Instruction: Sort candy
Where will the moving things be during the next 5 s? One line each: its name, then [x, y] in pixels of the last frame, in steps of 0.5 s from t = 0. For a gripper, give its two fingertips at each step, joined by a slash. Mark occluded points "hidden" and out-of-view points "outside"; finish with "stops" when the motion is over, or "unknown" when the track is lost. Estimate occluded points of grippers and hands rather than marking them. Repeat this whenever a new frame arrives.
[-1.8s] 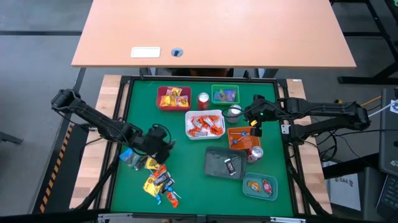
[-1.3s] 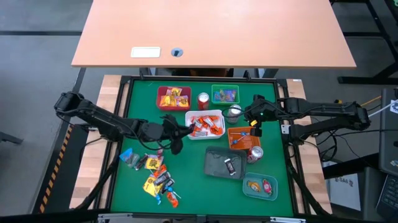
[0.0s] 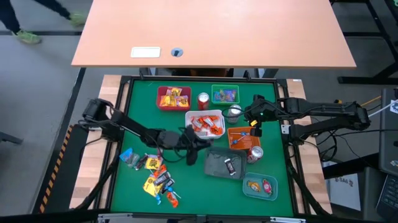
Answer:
dark brown chocolate bar: [211, 142] [225, 160] [226, 164] [226, 167] stops
robot's left gripper: [210, 144]/[211, 145] [224, 162]/[224, 164] [224, 159]/[224, 165] [224, 158]/[224, 164] [218, 155]/[218, 162] [204, 150]/[203, 157] [183, 154]/[183, 160] [174, 163]/[175, 169] [163, 173]/[163, 179] [155, 157]/[158, 162] [160, 148]/[164, 151]

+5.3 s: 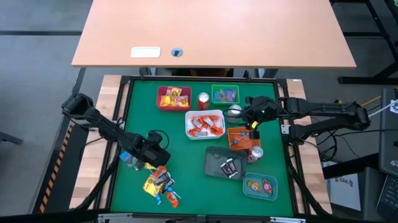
robot's left gripper: [158, 150]/[162, 153] [159, 151]/[163, 154] [161, 153]/[163, 154] [176, 157]/[177, 159] [193, 153]/[193, 155] [194, 152]/[194, 154] [194, 153]/[194, 155] [196, 150]/[196, 152] [197, 148]/[197, 150] stops
robot's right gripper: [236, 125]/[236, 119] [235, 126]/[234, 120] [235, 129]/[234, 123] [231, 127]/[231, 121] [218, 137]/[216, 131] [207, 148]/[204, 141] [201, 154]/[194, 141] [200, 154]/[193, 142] [199, 153]/[192, 141] stops

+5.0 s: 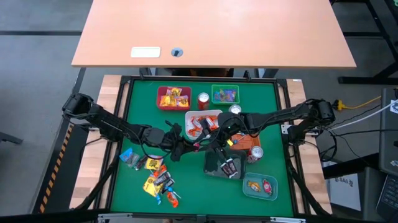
pink wrapped candy: [197, 146] [198, 147] [205, 149] [222, 155] [240, 168] [251, 177] hidden hidden [256, 182] stops
robot's left gripper: [198, 146]/[198, 148] [197, 145]/[198, 150] [196, 146]/[197, 151] [194, 151]/[195, 157] [193, 156]/[193, 162] [191, 160]/[191, 167] [186, 164]/[185, 171] [175, 170]/[174, 177] [165, 171]/[165, 177] [162, 164]/[163, 171] [163, 166]/[164, 173]
robot's right gripper: [198, 150]/[194, 144] [198, 151]/[194, 144] [201, 147]/[198, 141] [220, 155]/[216, 148] [257, 187]/[253, 180] [263, 189]/[261, 182] [266, 188]/[265, 178] [269, 189]/[268, 178] [261, 181]/[260, 170] [257, 177]/[256, 166] [256, 178]/[255, 167]

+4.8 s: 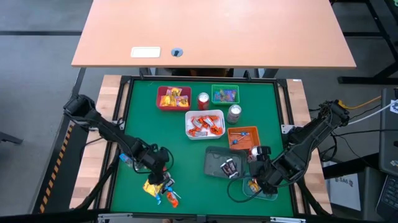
orange wrapped candy: [160, 171] hidden hidden [178, 165] [198, 142] [201, 126] stops
robot's left gripper: [162, 166]/[163, 173] [164, 166]/[165, 171] [166, 170]/[166, 170] [174, 165]/[174, 165] [201, 138]/[201, 138] [202, 118]/[202, 119] [200, 111]/[202, 117] [198, 114]/[199, 120] [166, 145]/[166, 152] [157, 158]/[157, 165] [157, 159]/[157, 166]
robot's right gripper: [257, 178]/[256, 166] [256, 178]/[255, 167] [256, 178]/[255, 167] [257, 168]/[256, 156] [245, 143]/[248, 132] [237, 132]/[240, 121] [230, 132]/[231, 121] stops

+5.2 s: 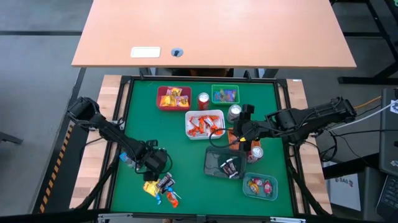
yellow candy packet: hidden hidden [187, 152] [183, 129] [179, 105] [176, 91] stops
robot's left gripper: [157, 160]/[157, 166] [167, 165]/[167, 166] [190, 153]/[190, 153] [191, 118]/[191, 118] [180, 93]/[180, 93] [174, 86]/[176, 89] [176, 90]/[178, 93] [165, 109]/[167, 112] [152, 140]/[155, 144] [147, 149]/[151, 154] [144, 154]/[148, 159]
robot's right gripper: [230, 132]/[232, 121] [230, 132]/[232, 121] [230, 132]/[232, 121] [238, 130]/[239, 118] [237, 133]/[239, 122] [234, 136]/[236, 126] stops

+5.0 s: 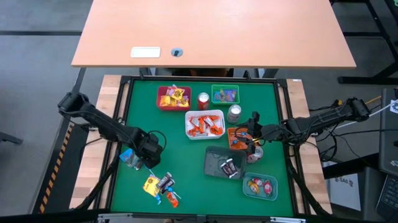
dark brown chocolate bar: [141, 161] [141, 161] [157, 160] [176, 158] [196, 157] [209, 153] [211, 159] stops
robot's left gripper: [144, 154]/[148, 159] [143, 154]/[147, 160] [146, 157]/[147, 159] [157, 159]/[158, 160] [199, 155]/[199, 156] [211, 146]/[211, 148] [216, 148]/[216, 153] [199, 155]/[198, 161] [165, 166]/[162, 171] [160, 167]/[156, 172] [158, 170]/[153, 174]
robot's right gripper: [234, 136]/[236, 126] [234, 136]/[236, 126] [234, 136]/[236, 126] [234, 136]/[236, 126] [234, 136]/[236, 126] [234, 136]/[236, 126] [231, 143]/[231, 132] [233, 150]/[231, 140] stops

